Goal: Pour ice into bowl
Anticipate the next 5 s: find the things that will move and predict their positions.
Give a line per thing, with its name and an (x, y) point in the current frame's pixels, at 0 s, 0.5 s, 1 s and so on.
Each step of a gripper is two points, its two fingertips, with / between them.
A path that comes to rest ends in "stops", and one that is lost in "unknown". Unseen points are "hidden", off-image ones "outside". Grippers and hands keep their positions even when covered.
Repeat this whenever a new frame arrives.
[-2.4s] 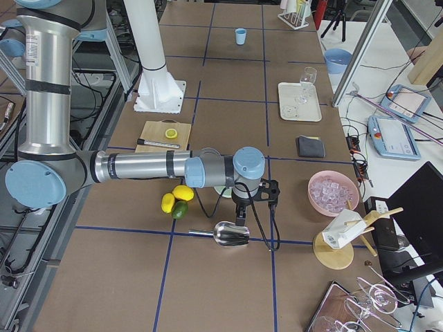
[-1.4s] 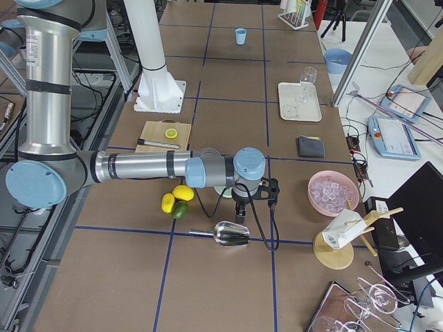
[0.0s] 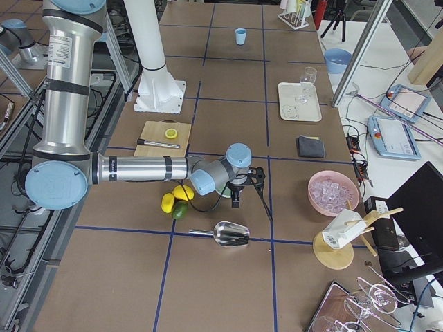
light green bowl: (226, 187) hidden hidden (238, 163) (242, 122) (238, 93) (237, 81) stops
robot's right gripper: (234, 184)/(234, 204) (231, 192)/(230, 210) (230, 195)/(230, 197) (236, 170)/(236, 171) (241, 126)/(241, 127) (233, 95)/(233, 96) (233, 86)/(233, 87) (232, 90)/(231, 91) (234, 82)/(231, 88) (240, 74)/(233, 87) (243, 86)/(236, 100)

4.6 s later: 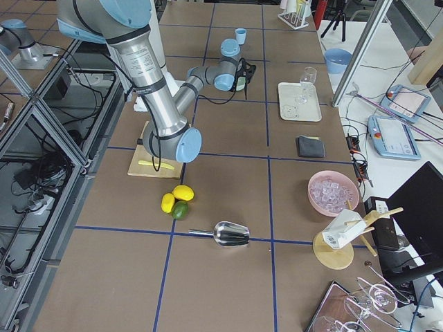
robot's left gripper: outside outside/(248, 2) (247, 12)/(243, 16) (240, 16)/(238, 20) (238, 17)/(236, 22) (231, 26)/(229, 31) (229, 30)/(228, 36) (231, 33)/(230, 39) (232, 34)/(232, 41) (236, 33)/(237, 39) (240, 32)/(241, 38)
robot's right gripper: (241, 76)/(234, 89) (243, 87)/(236, 101) (243, 91)/(235, 105) (243, 90)/(235, 104) (242, 86)/(235, 101) stops

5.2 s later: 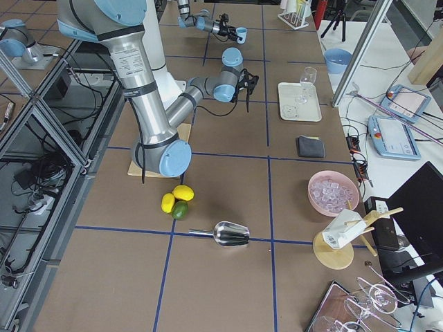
light blue cup: (241, 35) (242, 35) (243, 35) (244, 34) (243, 32) (242, 29) (241, 42) (241, 54) (241, 61) (241, 67) (240, 65)
robot's left gripper: (240, 32)/(241, 38) (243, 32)/(244, 39) (244, 32)/(246, 39) (246, 32)/(247, 38) (248, 26)/(247, 32) (249, 27)/(245, 35) (247, 42)/(243, 51) (248, 53)/(243, 63) (248, 58)/(243, 66) (248, 62)/(243, 67) (247, 62)/(243, 66)
robot's right gripper: (242, 86)/(235, 100) (242, 86)/(235, 101) (242, 87)/(235, 101) (242, 87)/(235, 101) (242, 87)/(235, 101) (242, 89)/(234, 103) (242, 92)/(234, 106) (243, 93)/(235, 107) stops

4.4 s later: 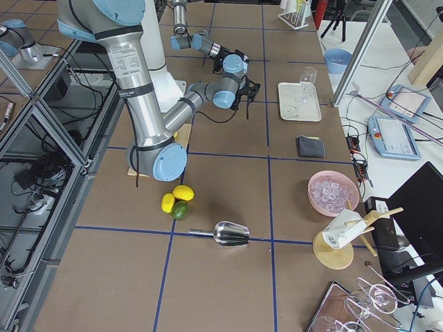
light blue cup: (241, 67) (240, 65) (240, 61) (239, 53) (239, 45) (239, 37) (238, 32) (238, 27) (240, 30) (243, 33) (244, 35)
robot's left gripper: (248, 62)/(243, 67) (247, 62)/(243, 66) (247, 58)/(243, 63) (246, 50)/(241, 59) (243, 43)/(241, 52) (241, 37)/(241, 45) (240, 31)/(240, 36) (240, 27)/(239, 32) (244, 30)/(243, 36) (246, 34)/(246, 39) (246, 35)/(246, 40)

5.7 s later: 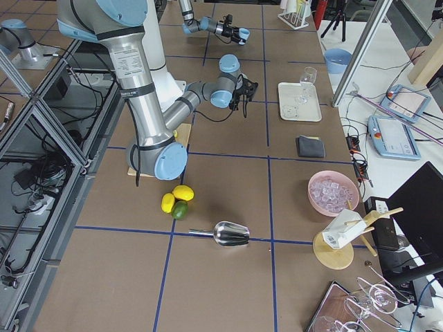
robot's left gripper: (245, 34)/(245, 41) (244, 33)/(244, 40) (240, 33)/(237, 41) (233, 33)/(229, 40) (228, 28)/(222, 35) (234, 17)/(228, 25) (244, 9)/(239, 16) (249, 4)/(244, 10) stops
robot's right gripper: (244, 95)/(236, 109) (244, 94)/(236, 108) (244, 93)/(236, 108) (244, 93)/(236, 107) (244, 93)/(237, 107) (244, 92)/(236, 106) (241, 87)/(234, 101) (231, 77)/(225, 91) (234, 75)/(228, 86) (237, 81)/(231, 90) (234, 87)/(230, 94)

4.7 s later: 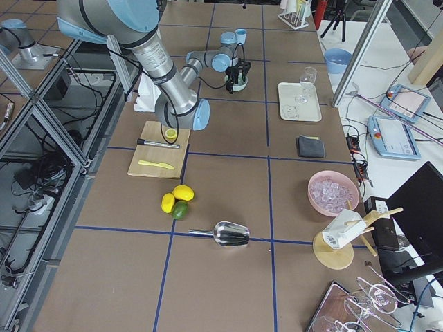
light green bowl: (237, 82) (237, 83) (238, 81) (237, 92) (234, 124) (232, 156) (231, 171) stops
robot's right gripper: (236, 84)/(231, 93) (233, 89)/(231, 94) (233, 88)/(232, 89) (231, 90)/(230, 91) (233, 117)/(232, 118) (231, 162)/(231, 163) (224, 187)/(224, 188) (229, 184)/(229, 185) (232, 179)/(232, 180) (232, 178)/(231, 179) (230, 174)/(229, 179)

